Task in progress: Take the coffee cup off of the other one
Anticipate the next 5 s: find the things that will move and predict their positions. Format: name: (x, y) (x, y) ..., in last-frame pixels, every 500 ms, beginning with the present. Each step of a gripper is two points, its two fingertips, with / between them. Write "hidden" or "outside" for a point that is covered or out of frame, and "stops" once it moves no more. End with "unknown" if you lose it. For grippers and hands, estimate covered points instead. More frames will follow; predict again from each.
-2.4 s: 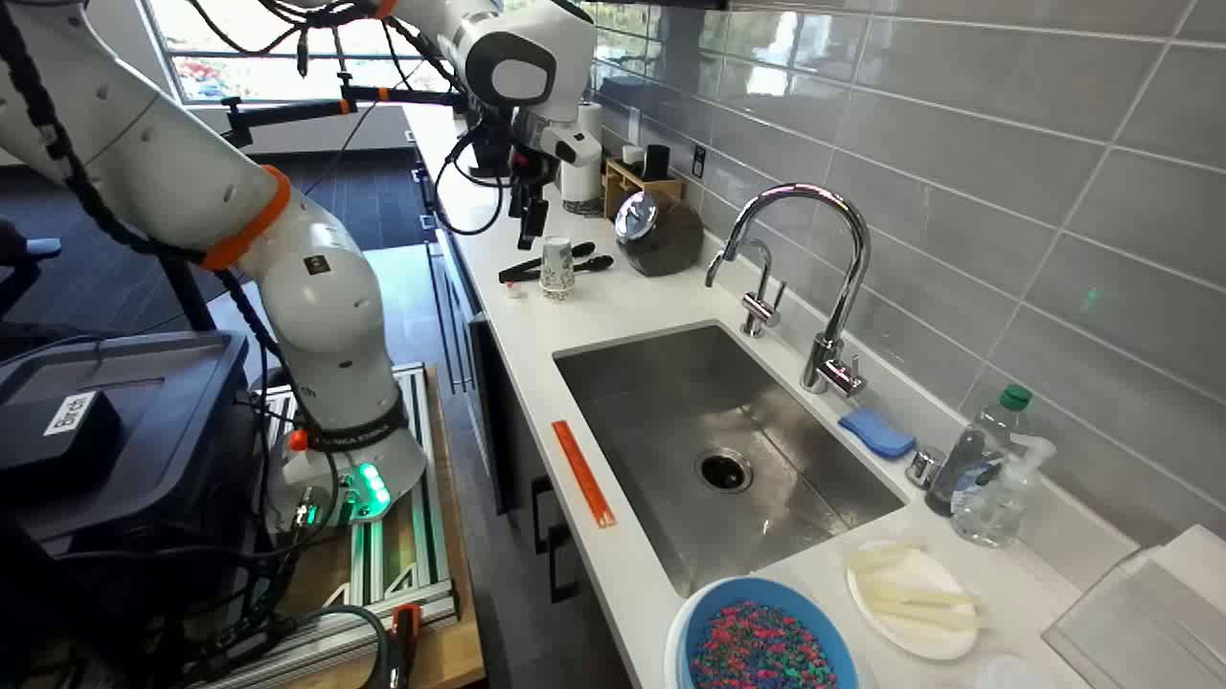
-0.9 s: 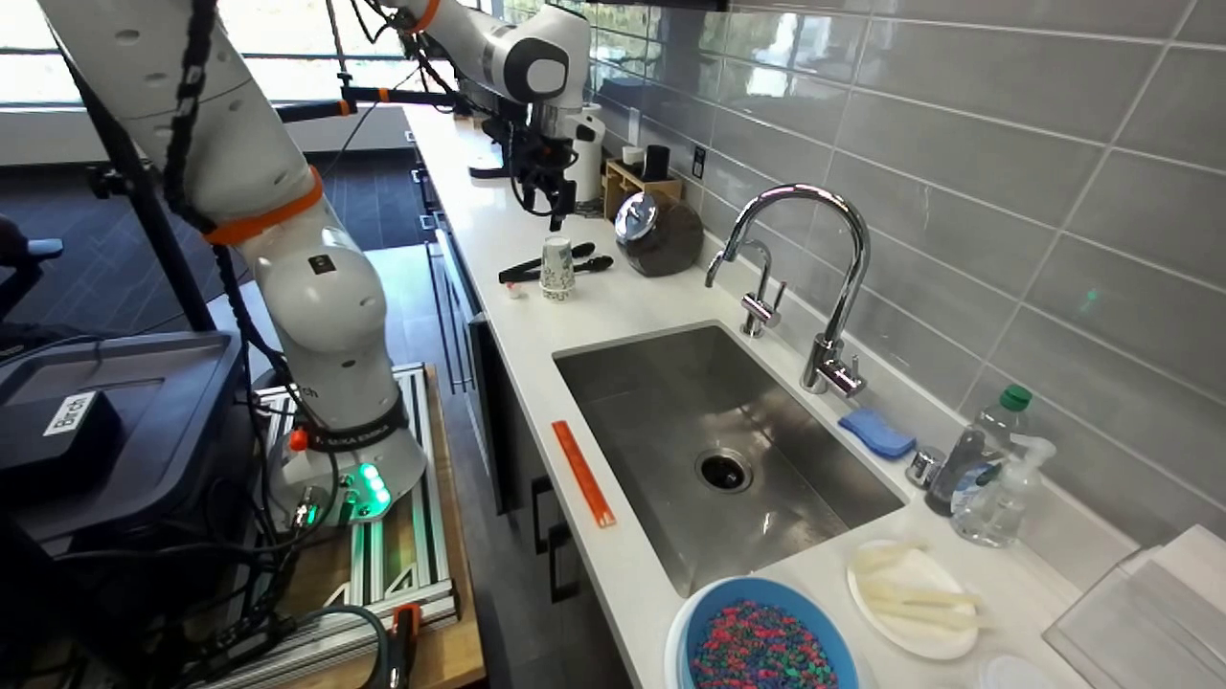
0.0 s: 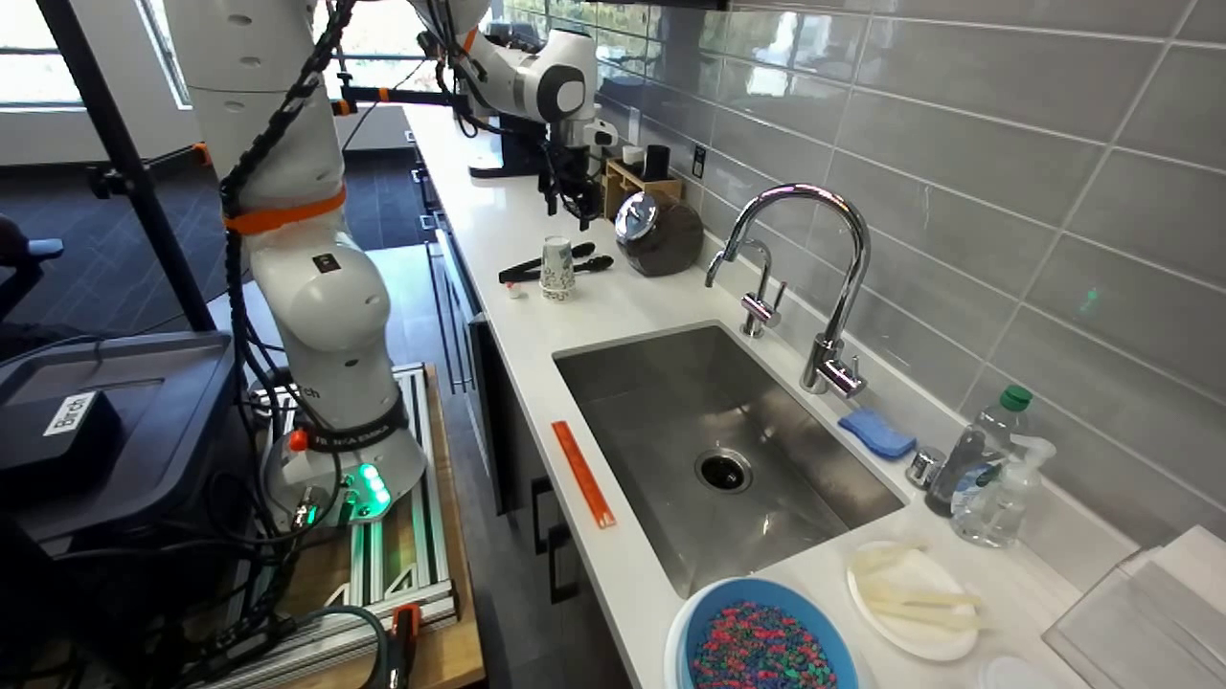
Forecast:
patterned paper coffee cup: (557, 266) (557, 266) (557, 266) (557, 266) (557, 263) (556, 261) (561, 255) (571, 242) (578, 231) (582, 224) (585, 221)
gripper: (585, 229)/(555, 216) (589, 227)/(560, 213) (589, 234)/(560, 220) (585, 244)/(559, 232) (577, 246)/(565, 240) (572, 242)/(571, 242) (577, 236)/(577, 236) (587, 226)/(586, 226) (592, 214)/(591, 213) (594, 204)/(594, 204) (595, 197)/(594, 197)

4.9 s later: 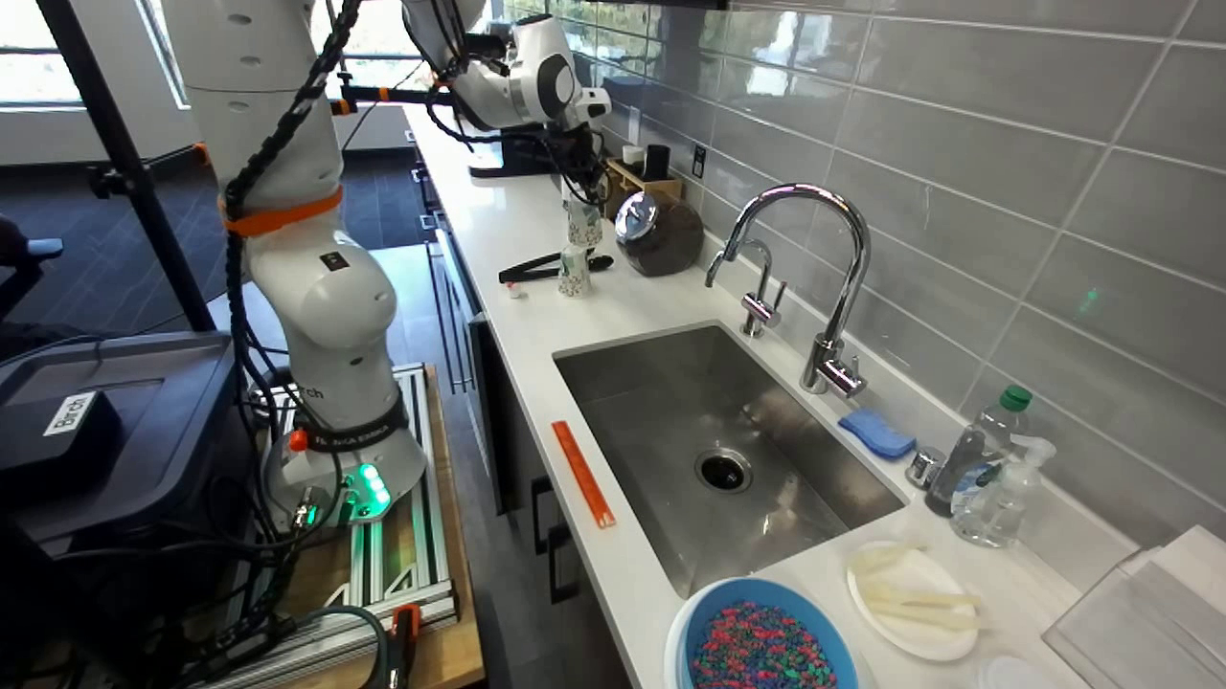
patterned paper coffee cup: (584, 220) (588, 225) (591, 230) (594, 236) (593, 249) (590, 262) (592, 272) (593, 282) (597, 289) stops
gripper: (595, 199)/(594, 199) (595, 196)/(594, 196) (599, 200)/(599, 200) (604, 213)/(603, 213) (603, 230)/(603, 230) (601, 244)/(600, 244) (602, 253)/(601, 253) (604, 261)/(604, 261) (605, 268)/(603, 266) (612, 268)/(598, 260) (616, 256)/(596, 244)

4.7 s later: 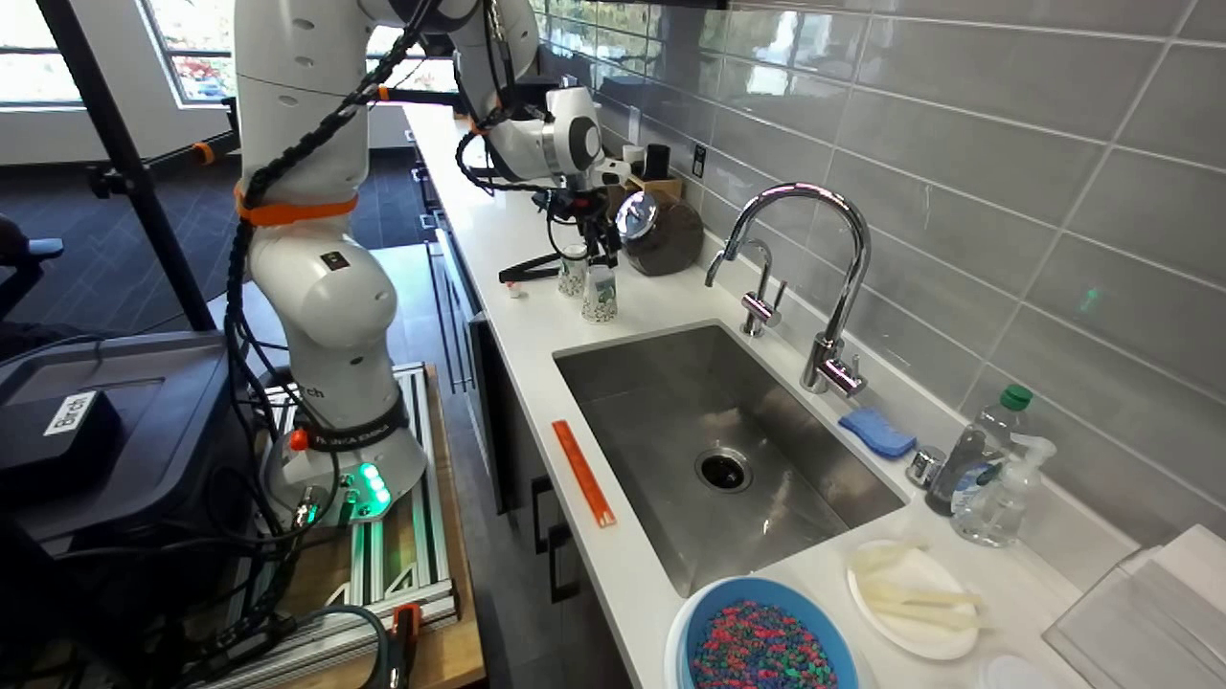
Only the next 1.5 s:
gripper: (614, 266)/(597, 256) (616, 250)/(596, 238) (609, 239)/(588, 226) (604, 229)/(581, 216)

